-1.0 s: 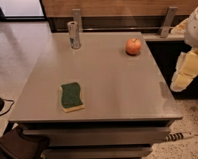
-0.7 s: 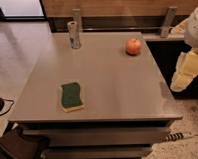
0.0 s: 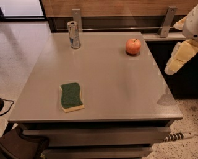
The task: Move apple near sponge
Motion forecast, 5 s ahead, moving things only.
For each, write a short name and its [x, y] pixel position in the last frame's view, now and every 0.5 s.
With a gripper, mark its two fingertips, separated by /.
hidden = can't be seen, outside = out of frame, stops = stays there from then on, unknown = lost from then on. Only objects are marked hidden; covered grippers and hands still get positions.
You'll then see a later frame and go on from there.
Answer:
robot gripper: [168, 72]/[174, 26] [164, 62]/[180, 22] [159, 56]/[182, 22] [153, 54]/[179, 24] [147, 52]/[173, 25] [140, 53]/[162, 29] [135, 53]/[153, 34] [130, 52]/[145, 37] [125, 51]/[136, 41] [125, 51]/[133, 42] [124, 51]/[133, 42]

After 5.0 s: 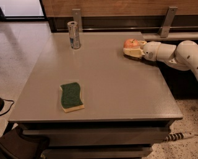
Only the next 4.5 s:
red apple: [131, 47] [134, 43] [137, 38] [129, 47] [119, 59] [110, 70] [104, 80] [102, 84] [101, 85] [101, 85]
robot gripper: [124, 51]/[133, 42] [126, 47]/[135, 38] [130, 44]/[138, 33] [121, 54]/[130, 40] [111, 67]/[119, 51] [102, 79]/[110, 62] [97, 90]/[104, 72] [95, 94]/[102, 76] [93, 95]/[101, 77] [93, 95]/[100, 77]

